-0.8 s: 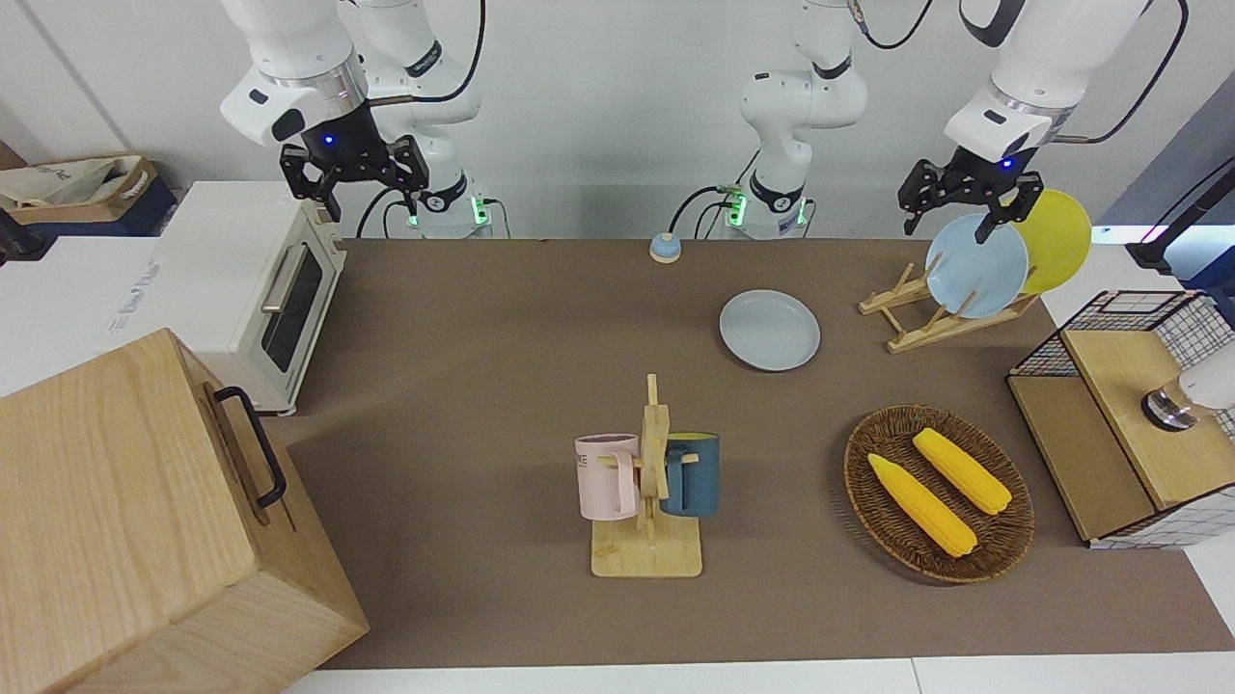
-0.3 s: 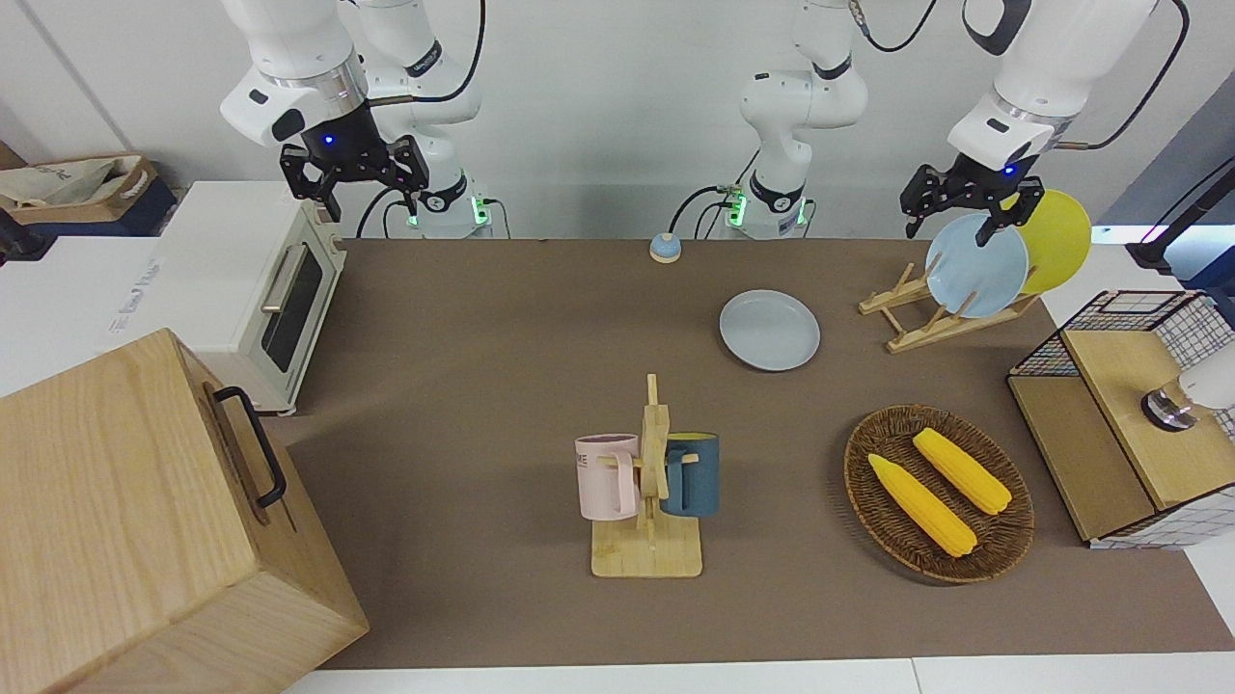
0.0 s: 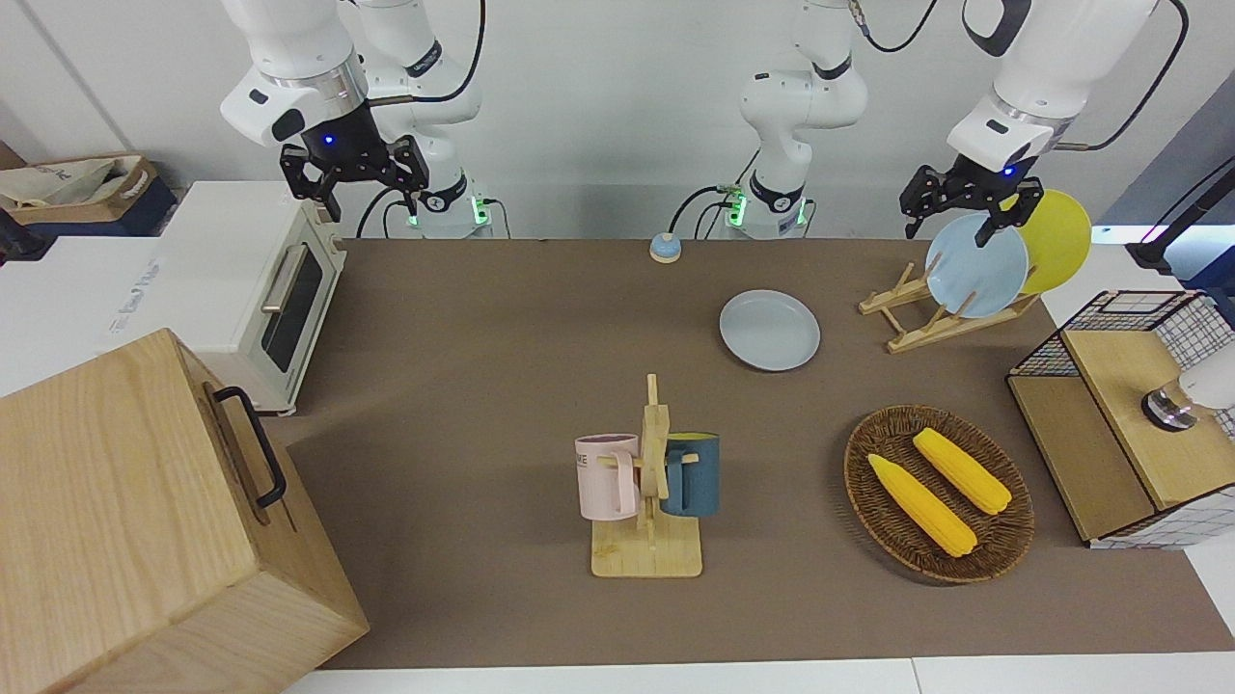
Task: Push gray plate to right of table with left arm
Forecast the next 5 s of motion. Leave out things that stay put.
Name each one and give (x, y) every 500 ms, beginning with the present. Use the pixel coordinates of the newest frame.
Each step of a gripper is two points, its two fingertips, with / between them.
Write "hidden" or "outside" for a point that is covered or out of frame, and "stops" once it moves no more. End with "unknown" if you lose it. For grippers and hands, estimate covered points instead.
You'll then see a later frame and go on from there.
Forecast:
gray plate: (770, 330) (770, 330) (770, 330) (770, 330) (770, 330) (770, 330) (770, 330) (769, 330) (748, 330) (718, 330) (680, 332)
right gripper: (909, 237)/(980, 245) (884, 266)/(946, 272) (855, 291)/(912, 296) (828, 313)/(881, 316) (809, 322)/(859, 325) (797, 325)/(846, 327) (794, 327)/(842, 329) (804, 332)/(824, 332) (788, 334)/(796, 334) (757, 334)/(765, 334) (720, 334)/(727, 334)

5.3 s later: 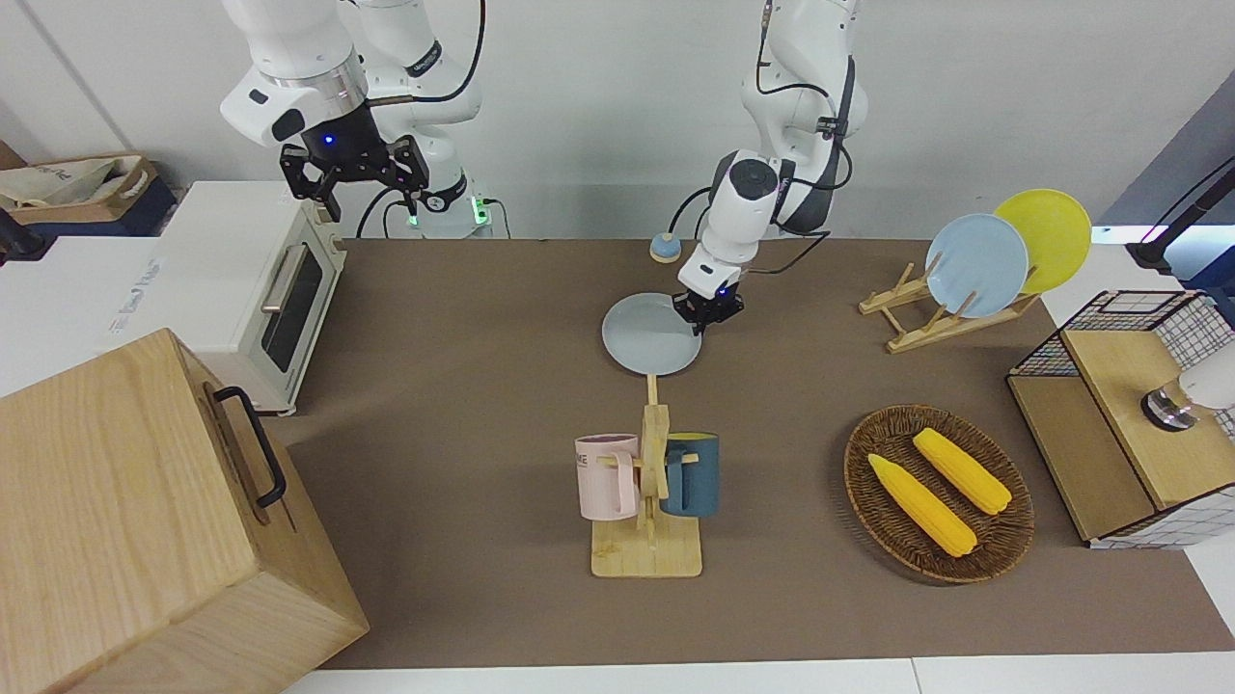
gray plate: (652, 334) (592, 341) (562, 347) (532, 348) (502, 349) stops
right gripper: (693, 335)/(700, 335) (635, 340)/(643, 340) (606, 345)/(614, 345) (576, 345)/(584, 345) (546, 345)/(554, 345) (530, 346)/(575, 344) (573, 338)/(628, 335) (634, 323)/(693, 322) (700, 302)/(760, 305) (797, 274)/(862, 281) (878, 251)/(947, 260)

